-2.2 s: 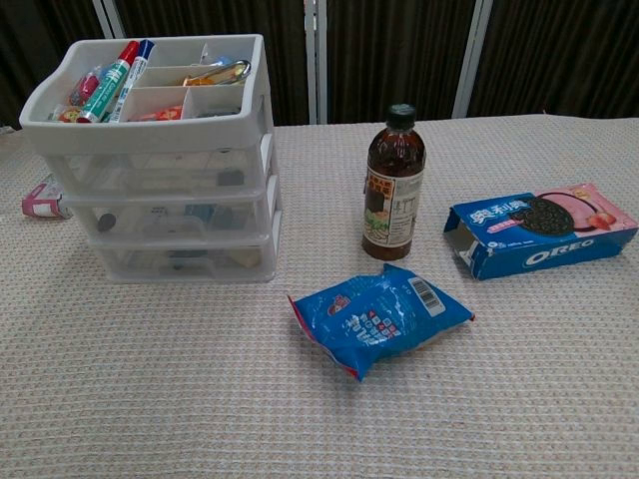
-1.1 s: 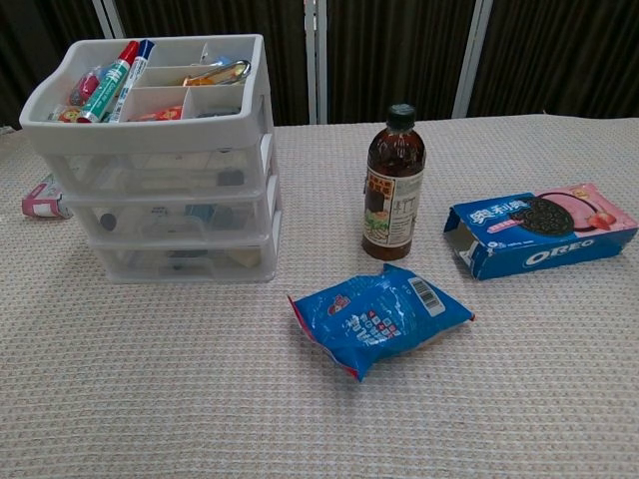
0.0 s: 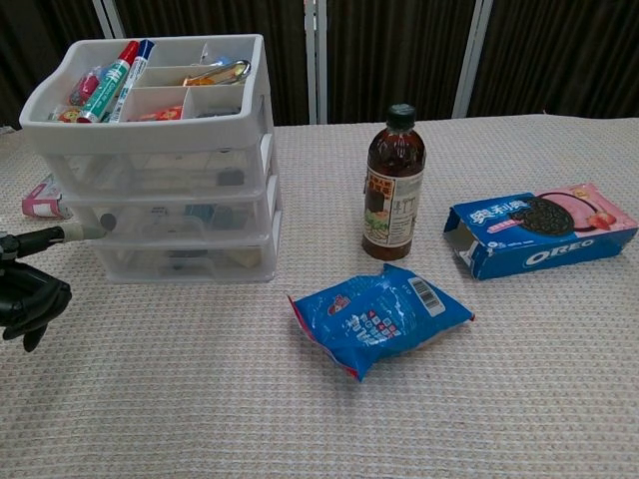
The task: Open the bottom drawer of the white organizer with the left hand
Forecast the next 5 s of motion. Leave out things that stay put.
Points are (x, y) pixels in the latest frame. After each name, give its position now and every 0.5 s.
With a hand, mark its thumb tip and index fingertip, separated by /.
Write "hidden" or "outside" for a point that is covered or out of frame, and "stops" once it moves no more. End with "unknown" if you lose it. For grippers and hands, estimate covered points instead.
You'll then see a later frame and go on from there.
clear plastic drawer: (178, 200) (178, 200) (180, 199) (181, 198) (181, 199) (180, 201) (177, 209) (174, 216) stops
blue binder clip: (200, 211) (200, 211) (203, 210) (204, 209) (204, 210) (204, 212) (201, 219) (198, 226) stops
gray coin: (107, 222) (107, 222) (110, 221) (112, 220) (112, 221) (112, 224) (106, 234) (101, 242) stops
white die: (159, 214) (159, 214) (163, 213) (164, 212) (164, 213) (164, 216) (160, 226) (156, 235) stops
left robot hand: (62, 297)/(107, 233) (116, 293)/(157, 235) (143, 289)/(179, 232) (163, 284)/(198, 228) (172, 287)/(204, 231) (176, 292)/(208, 237) (164, 303)/(204, 248) (123, 322)/(178, 258) (35, 298)/(108, 217) (7, 275)/(83, 209) (19, 275)/(91, 228)

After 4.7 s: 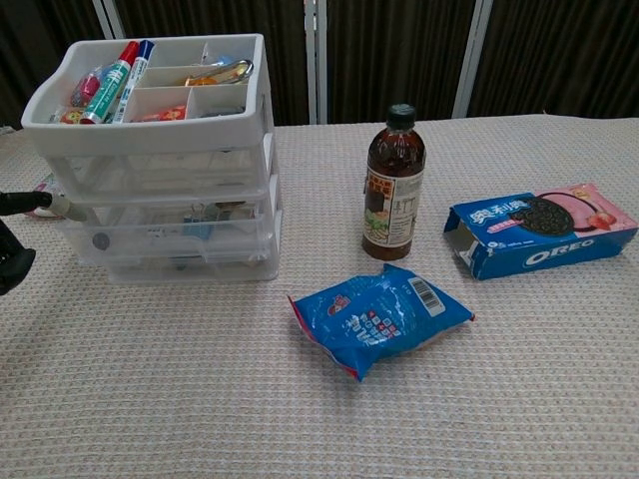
clear plastic drawer: (174, 216) (173, 219) (159, 248) (152, 263) stops
blue binder clip: (198, 226) (197, 229) (186, 262) (181, 278) stops
gray coin: (101, 242) (100, 246) (78, 287) (71, 308) (74, 313) stops
white die: (156, 235) (155, 237) (140, 273) (133, 291) stops
small white cylinder: (238, 216) (237, 218) (220, 267) (209, 294) (205, 303) stops
brown wrapped snack: (229, 202) (228, 204) (221, 226) (217, 237) stops
left robot hand: (12, 271)/(87, 218) (24, 277)/(94, 235) (7, 311)/(70, 281) (0, 319)/(55, 291) (0, 292)/(50, 251) (19, 256)/(58, 208) (70, 254)/(97, 216) (137, 261)/(151, 242) (163, 270)/(178, 256) (170, 267)/(184, 260) (170, 270)/(180, 265)

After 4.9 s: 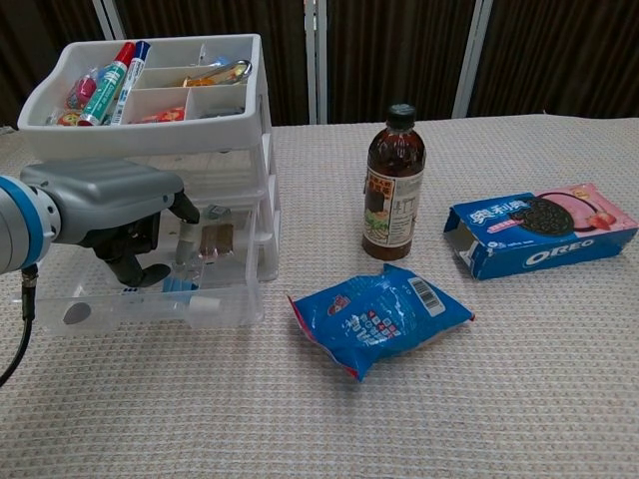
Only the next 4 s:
blue binder clip: (181, 281) (176, 289) (174, 293) (176, 282) (146, 241) hidden hidden (34, 287) (71, 266)
left robot hand: (170, 269)/(181, 264) (170, 270)/(176, 267) (176, 275)/(181, 277) (173, 263)/(176, 266) (134, 218)/(137, 223) outside outside outside outside

